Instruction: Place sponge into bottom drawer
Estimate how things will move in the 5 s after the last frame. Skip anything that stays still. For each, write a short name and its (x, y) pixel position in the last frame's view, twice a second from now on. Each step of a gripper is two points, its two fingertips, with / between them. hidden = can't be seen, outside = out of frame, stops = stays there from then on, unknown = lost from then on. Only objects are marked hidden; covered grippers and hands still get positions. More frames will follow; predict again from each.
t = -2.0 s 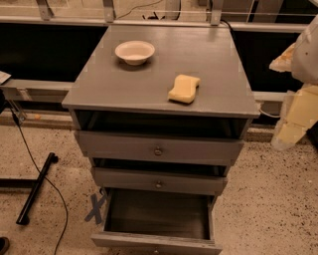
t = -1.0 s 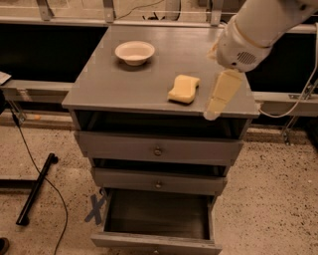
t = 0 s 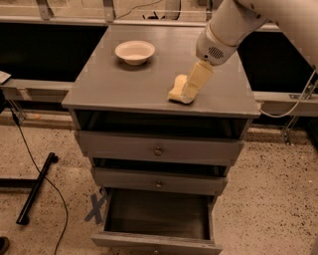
yellow sponge: (184, 89) (184, 89) (184, 89) (184, 89) (184, 88) (189, 87) (194, 85) (200, 93) (202, 97) (204, 111) (209, 130)
robot gripper with yellow fingers: (186, 101)/(198, 54) (184, 101)/(198, 57) (179, 102)/(192, 62) (176, 101)/(185, 73) (176, 99)/(182, 80) (181, 96)/(187, 78) (187, 94)/(192, 74) (193, 102)/(197, 81) (194, 106)/(197, 84) (196, 121)/(198, 95) (200, 142)/(203, 111)

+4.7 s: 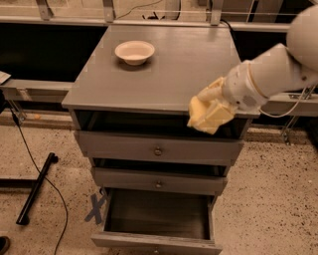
yellow sponge: (205, 116) (210, 132) (212, 136) (214, 150) (215, 162) (215, 174) (214, 184) (209, 193) (207, 196) (203, 199) (200, 203)
robot gripper with yellow fingers: (196, 126)/(199, 98) (201, 144)/(205, 113) (205, 149)/(209, 118) (208, 161)/(212, 132) (211, 172)/(216, 146) (212, 184)/(216, 160) (213, 194)/(217, 171) (208, 203)/(211, 180) (206, 206)/(209, 183) (203, 208)/(204, 187) (202, 210)/(202, 193)

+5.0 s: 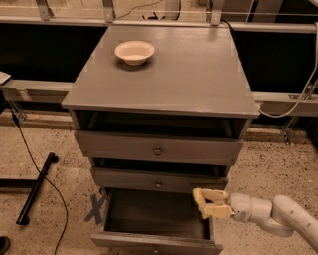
yellow sponge: (200, 203) (200, 209) (197, 216) (194, 221) (190, 219) (186, 218) (184, 216) (183, 216) (182, 216) (181, 215) (178, 212)
robot gripper with yellow fingers: (202, 210)/(202, 193) (202, 215)/(201, 199) (199, 221)/(198, 207) (196, 226)/(195, 212) (192, 224)/(191, 211) (187, 222)/(187, 209) (184, 220)/(186, 208) (182, 219)/(185, 208) (179, 219)/(183, 208) (177, 218)/(181, 207) (175, 215)/(179, 204)

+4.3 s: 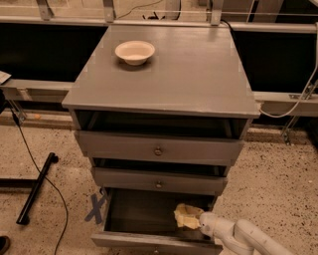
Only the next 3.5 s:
yellow sponge: (181, 216) (179, 213) (177, 210) (175, 208) (174, 208) (174, 209) (173, 210) (171, 213)
robot gripper with yellow fingers: (178, 219)/(182, 208) (176, 216)/(180, 205) (173, 213)/(177, 203) (172, 211)/(176, 201) (171, 210)/(175, 201) (171, 210)/(175, 201) (170, 211)/(179, 201) (170, 212)/(185, 200)

